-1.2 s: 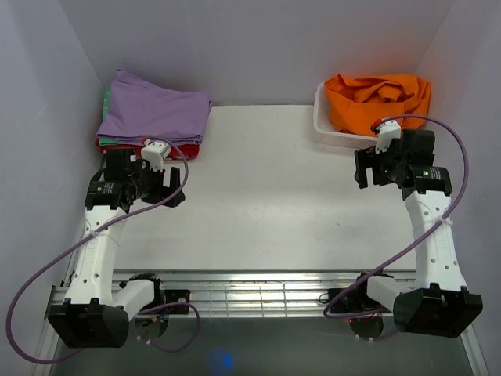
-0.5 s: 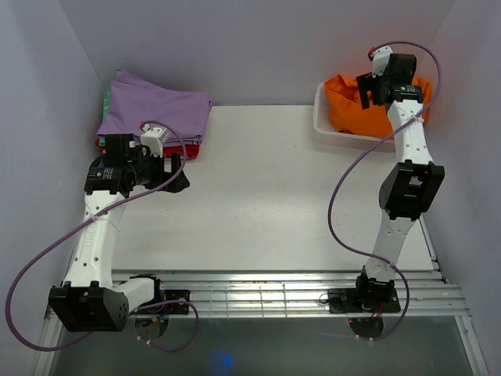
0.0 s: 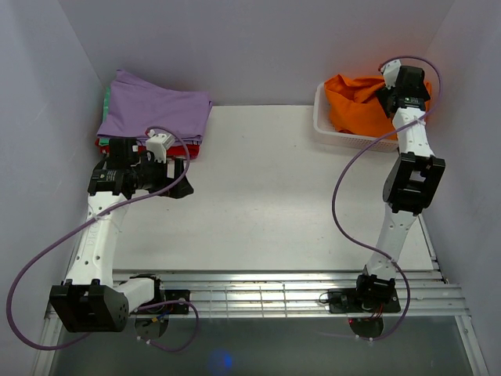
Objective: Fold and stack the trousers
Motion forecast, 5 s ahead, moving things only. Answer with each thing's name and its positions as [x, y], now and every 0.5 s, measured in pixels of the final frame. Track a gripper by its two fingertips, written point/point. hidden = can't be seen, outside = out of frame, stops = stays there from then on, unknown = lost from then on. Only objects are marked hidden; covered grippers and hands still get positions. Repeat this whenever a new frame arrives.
orange trousers: [377, 104] [376, 104] [370, 103] [366, 101] [332, 157] [296, 216] [286, 233] [286, 233] [286, 233] [286, 233] [277, 223]
robot's left gripper: [172, 185]/[193, 190] [173, 185]/[194, 190] [173, 184]/[194, 188] [173, 182]/[194, 186] [173, 174]/[194, 177] [174, 167]/[195, 170] [167, 164]/[190, 166] [173, 169]/[194, 173] [184, 180]/[200, 187] [240, 204]/[251, 220] [268, 210]/[276, 222]
robot's right gripper: [396, 108]/[420, 97] [381, 115]/[403, 107] [387, 100]/[389, 99] [395, 72]/[397, 72] [409, 18]/[411, 18] outside [312, 130]/[332, 121] [367, 153]/[370, 153] [374, 135]/[385, 136] [351, 158]/[371, 150] [335, 211]/[346, 208]

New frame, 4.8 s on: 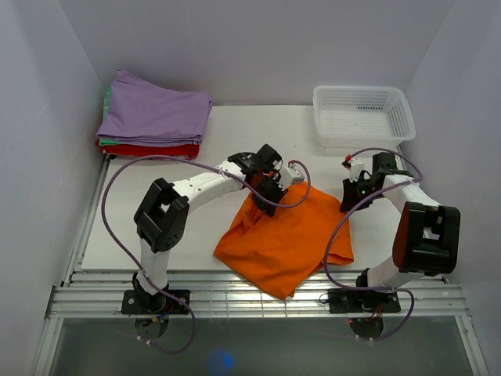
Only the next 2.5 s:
orange trousers: [287, 234] [259, 213] [213, 208] [211, 208] [211, 208] [218, 206]
robot's left gripper: [272, 214]/[273, 215] [229, 181]/[229, 181] [180, 181]/[191, 191] [187, 155]/[200, 163] [181, 159]/[196, 165] [190, 155]/[190, 155]
robot's right gripper: [341, 210]/[342, 209] [341, 203]/[341, 203] [357, 209]/[365, 207] [297, 207]/[310, 196] [264, 209]/[278, 198] [279, 194]/[280, 194]

